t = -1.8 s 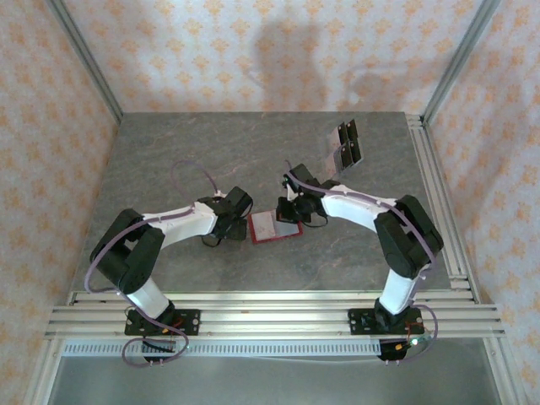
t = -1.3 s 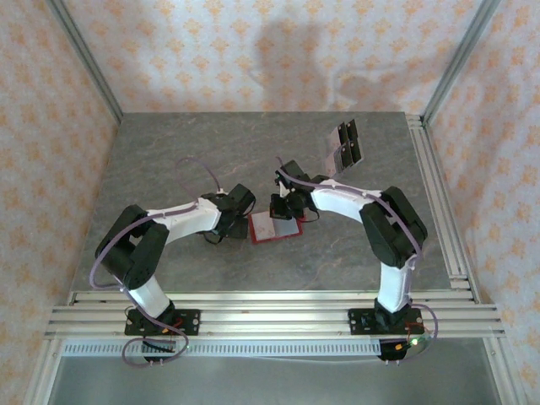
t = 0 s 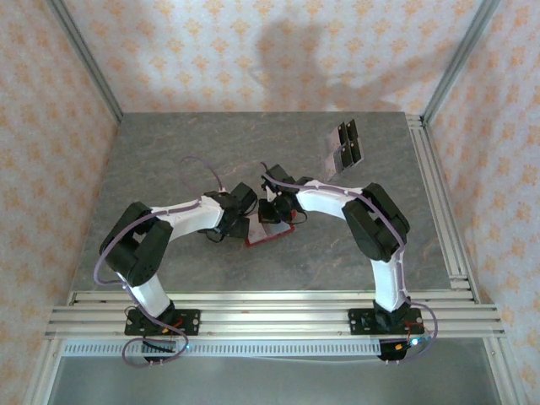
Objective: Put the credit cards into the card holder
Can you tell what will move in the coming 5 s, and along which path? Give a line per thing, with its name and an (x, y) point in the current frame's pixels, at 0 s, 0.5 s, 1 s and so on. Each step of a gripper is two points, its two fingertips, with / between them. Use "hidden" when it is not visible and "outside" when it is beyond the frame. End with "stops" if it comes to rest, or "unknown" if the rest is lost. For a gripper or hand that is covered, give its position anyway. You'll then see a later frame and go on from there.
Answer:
robot's left gripper: (209, 226)/(238, 229) (209, 225)/(238, 229) (209, 218)/(237, 222) (207, 210)/(236, 212) (206, 212)/(236, 214) (210, 214)/(240, 213) (229, 223)/(258, 223) (232, 225)/(260, 224) (235, 228)/(263, 227) (236, 234)/(264, 234) (238, 231)/(266, 232)
robot's right gripper: (261, 221)/(261, 221) (263, 217)/(270, 217) (265, 203)/(277, 203) (269, 211)/(281, 209) (266, 216)/(278, 215) (259, 218)/(271, 219) stops

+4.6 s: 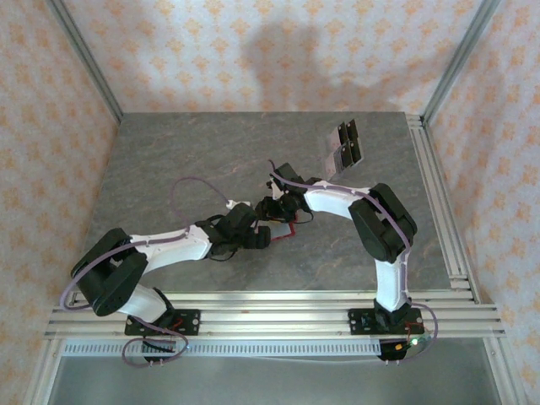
robot's left gripper: (236, 234)/(264, 235) (239, 229)/(268, 229) (237, 233)/(265, 234) (237, 234)/(265, 235) (236, 234)/(265, 234) (232, 227)/(261, 227) (212, 224)/(243, 220) (206, 220)/(236, 214) (215, 206)/(244, 203) stops
robot's right gripper: (258, 218)/(269, 220) (258, 219)/(269, 220) (258, 218)/(269, 220) (260, 206)/(272, 208) (264, 216)/(276, 220) (252, 220)/(263, 224) (240, 222)/(252, 226) (258, 185)/(270, 190) (311, 152)/(319, 152) (329, 162)/(336, 161) (332, 165)/(337, 164)

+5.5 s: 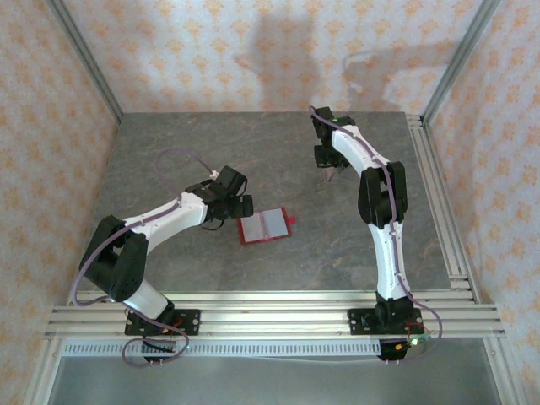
pale pink credit card: (332, 165) (332, 165) (332, 165) (312, 183) (293, 201) (280, 208) (270, 214) (270, 219) stops
robot's left gripper: (216, 209)/(245, 207) (216, 210)/(246, 207) (217, 210)/(246, 207) (217, 214)/(247, 213) (209, 233)/(239, 233) (207, 232)/(237, 232) stops
robot's right gripper: (329, 166)/(333, 166) (328, 164)/(332, 164) (329, 163)/(329, 163) (326, 147)/(326, 147) (297, 199)/(297, 199) (280, 215)/(280, 215) (275, 215)/(275, 215) (274, 219)/(274, 219) stops

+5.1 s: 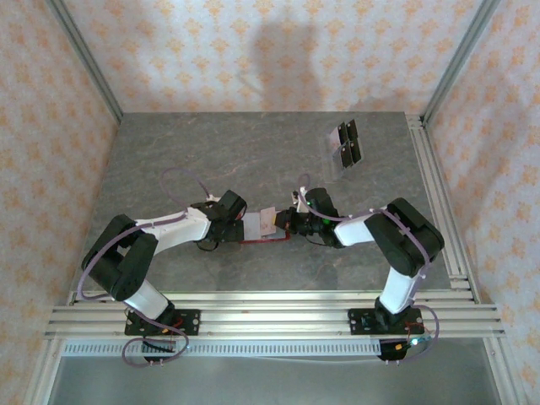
pale pink credit card: (268, 221) (267, 223) (264, 225) (262, 226) (260, 226) (258, 226) (257, 226) (257, 226) (254, 226) (252, 227) (249, 227)
robot's left gripper: (205, 233)/(234, 232) (205, 233)/(234, 232) (205, 233)/(234, 232) (205, 233)/(234, 232) (205, 233)/(234, 232) (205, 233)/(234, 232) (205, 233)/(234, 232) (205, 233)/(234, 232) (205, 234)/(234, 232) (204, 234)/(234, 232) (210, 217)/(240, 213)
robot's right gripper: (273, 221)/(273, 221) (271, 223)/(271, 223) (271, 226)/(271, 226) (268, 226)/(268, 226) (261, 225)/(264, 226) (266, 218)/(272, 220) (271, 222)/(271, 222) (269, 224)/(269, 224) (262, 224)/(262, 224) (258, 222)/(262, 222) (267, 216)/(276, 217)

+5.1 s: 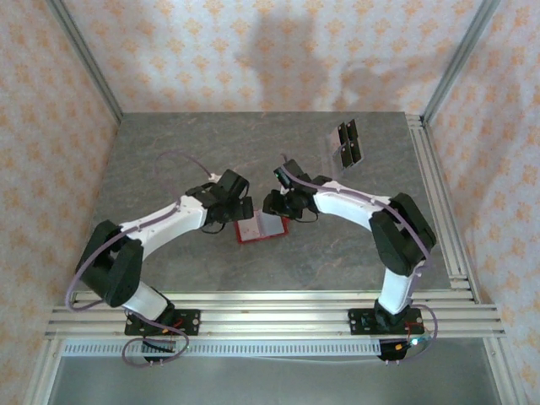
robot's left gripper: (215, 213)/(245, 209) (230, 214)/(259, 212) (224, 221)/(253, 220) (222, 221)/(251, 220) (222, 221)/(251, 220) (225, 227)/(254, 225) (228, 224)/(256, 221) (228, 228)/(256, 225) (227, 229)/(255, 225) (226, 229)/(254, 226) (222, 230)/(251, 227)
robot's right gripper: (267, 210)/(277, 213) (272, 173)/(282, 181) (274, 147)/(283, 156) (268, 143)/(277, 151) (276, 161)/(285, 168) (276, 195)/(276, 195) (272, 218)/(272, 218) stops

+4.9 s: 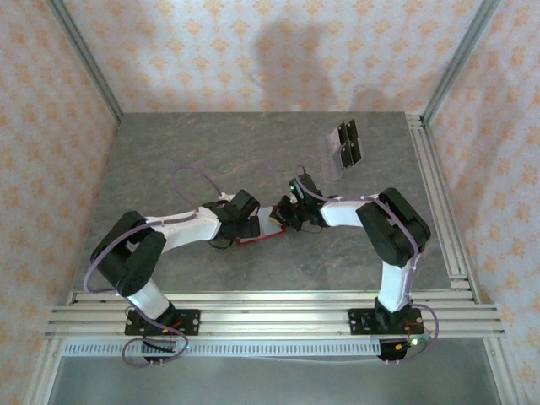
red card holder: (260, 225) (259, 225) (259, 224) (259, 223) (262, 221) (264, 219) (263, 217) (263, 217) (263, 216) (262, 215) (268, 215)
pale pink credit card: (248, 228) (247, 227) (245, 227) (245, 225) (249, 223) (251, 221) (251, 218) (251, 218) (250, 217) (248, 216) hidden
robot's left gripper: (222, 230)/(251, 228) (221, 221)/(250, 216) (229, 211)/(256, 203) (234, 212)/(259, 204) (231, 217)/(257, 210) (234, 207)/(260, 201) (229, 206)/(255, 199) (226, 207)/(253, 201) (232, 213)/(258, 207) (236, 211)/(261, 205) (240, 207)/(264, 199)
robot's right gripper: (272, 217)/(272, 217) (270, 217)/(270, 217) (271, 216)/(271, 216) (272, 215)/(272, 215) (277, 216)/(277, 216) (281, 215)/(281, 215) (278, 212)/(278, 213) (286, 195)/(291, 199) (285, 218)/(285, 218) (282, 221)/(282, 221) (281, 221)/(281, 221)

